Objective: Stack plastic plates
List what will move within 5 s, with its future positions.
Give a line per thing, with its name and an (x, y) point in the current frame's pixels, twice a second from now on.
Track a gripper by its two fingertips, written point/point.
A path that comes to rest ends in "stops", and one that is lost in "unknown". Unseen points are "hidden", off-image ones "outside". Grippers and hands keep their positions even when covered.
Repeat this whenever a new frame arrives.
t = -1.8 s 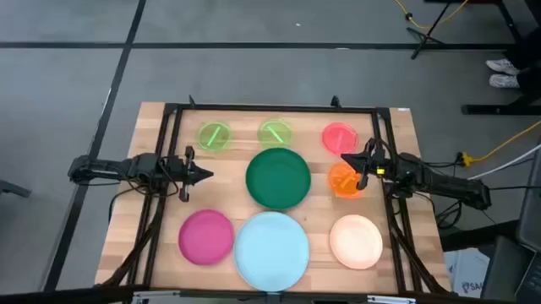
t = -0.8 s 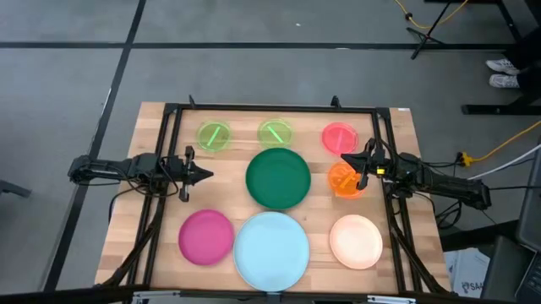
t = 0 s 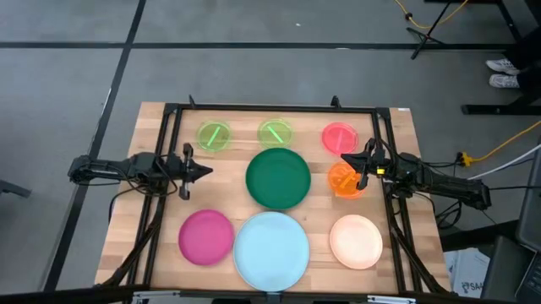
robot's left gripper: (212, 170)/(212, 170) (210, 167)/(210, 167) (223, 171)/(223, 171) (234, 171)/(234, 171) (253, 170)/(253, 170) (261, 162)/(262, 163) (254, 148)/(258, 155) (254, 157)/(259, 163) (251, 159)/(256, 164) (253, 160)/(256, 164) (255, 158)/(255, 159)

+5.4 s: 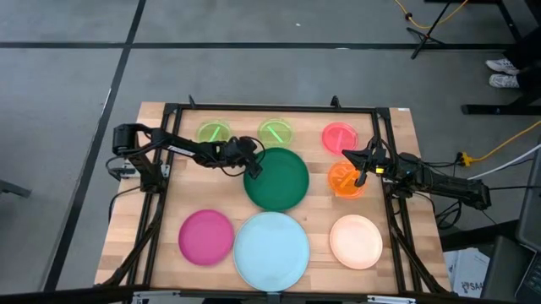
dark green plate: (276, 180) (276, 182) (273, 205) (269, 238) (271, 246) stops
robot's left gripper: (257, 156)/(258, 156) (261, 152)/(261, 152) (264, 175)/(264, 175) (266, 205)/(266, 205) (265, 210)/(265, 211) (265, 208)/(266, 213) (267, 206)/(267, 213) (267, 219)/(266, 226) (265, 225)/(264, 232) (265, 225)/(265, 232) (265, 221)/(266, 228)
robot's right gripper: (343, 152)/(343, 152) (342, 152)/(342, 152) (342, 152)/(342, 152) (341, 159)/(341, 159) (340, 176)/(340, 176) (338, 188)/(338, 188) (326, 197)/(326, 197) (318, 207)/(318, 207) (341, 224)/(341, 217) (358, 219)/(360, 212) (362, 219)/(363, 212)

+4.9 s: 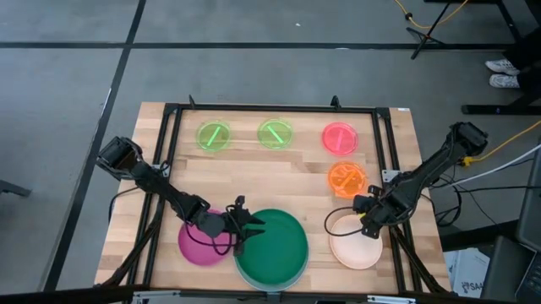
cream plate: (356, 241) (356, 240) (353, 242) (346, 248) (328, 252) (303, 252) (289, 248) (282, 246) (276, 248) (272, 248) (270, 249)
robot's right gripper: (361, 220)/(363, 212) (360, 217)/(361, 214) (359, 219)/(359, 219) (352, 223)/(352, 223) (334, 225)/(334, 225) (309, 227)/(309, 227) (296, 222)/(296, 222) (283, 227)/(283, 227) (283, 225)/(283, 225) (280, 224)/(280, 223) (282, 226)/(283, 220)

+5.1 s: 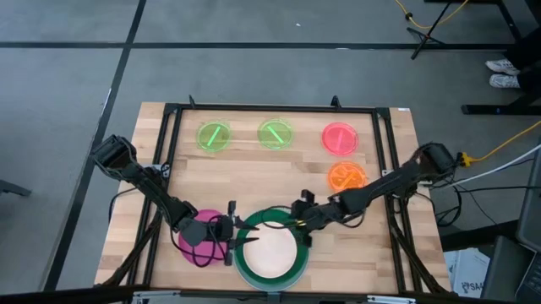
magenta plate: (206, 237) (206, 237) (206, 237) (206, 237) (206, 238) (206, 243) (208, 249) (209, 250) (227, 254) (250, 255) (266, 254)
robot's left gripper: (259, 230)/(259, 238) (259, 224)/(259, 233) (226, 213)/(228, 222) (198, 211)/(201, 219) (200, 213)/(203, 222) (201, 219)/(201, 222) (202, 221)/(202, 221) (202, 223)/(202, 223) (223, 228)/(223, 228) (244, 229)/(244, 230) (260, 226)/(260, 226)
robot's right gripper: (288, 225)/(288, 219) (314, 241)/(314, 235) (316, 237)/(317, 231) (316, 236)/(317, 230) stops

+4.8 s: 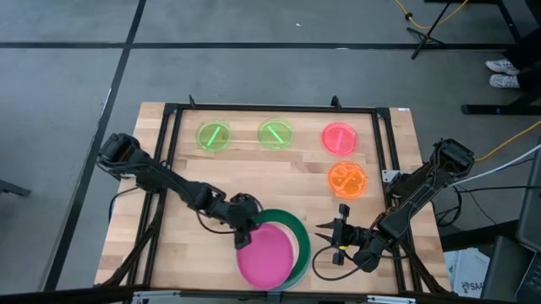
small translucent orange plate: (347, 180) (347, 180) (347, 180) (347, 180) (347, 180) (347, 180) (340, 185) (324, 197) (308, 209) (290, 229) (277, 247)
robot's left gripper: (257, 227)/(257, 228) (263, 221)/(263, 221) (261, 218)/(261, 223) (261, 230)/(261, 236) (254, 237)/(253, 243) stops
robot's right gripper: (315, 233)/(316, 227) (315, 233)/(316, 227) (316, 233)/(317, 227) (323, 211)/(325, 206) (332, 198)/(334, 194) (334, 191)/(336, 186) (335, 188)/(335, 188) (328, 195)/(328, 195) (313, 219)/(313, 219) (299, 249)/(299, 249) (290, 265)/(290, 265)

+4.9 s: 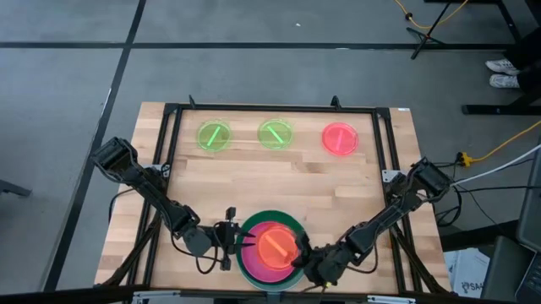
small translucent pink plate: (340, 139) (340, 139) (340, 139) (340, 139) (340, 139) (340, 139) (340, 139) (339, 138) (333, 140) (310, 157) (291, 198)
robot's right gripper: (291, 263)/(291, 263) (287, 263)/(287, 263) (290, 263)/(287, 257) (309, 242)/(308, 237) (326, 196)/(326, 192) (333, 159)/(335, 155) (330, 153)/(334, 147) (329, 150)/(331, 146) (329, 151)/(329, 150) (311, 168)/(311, 168) (300, 215)/(300, 215)

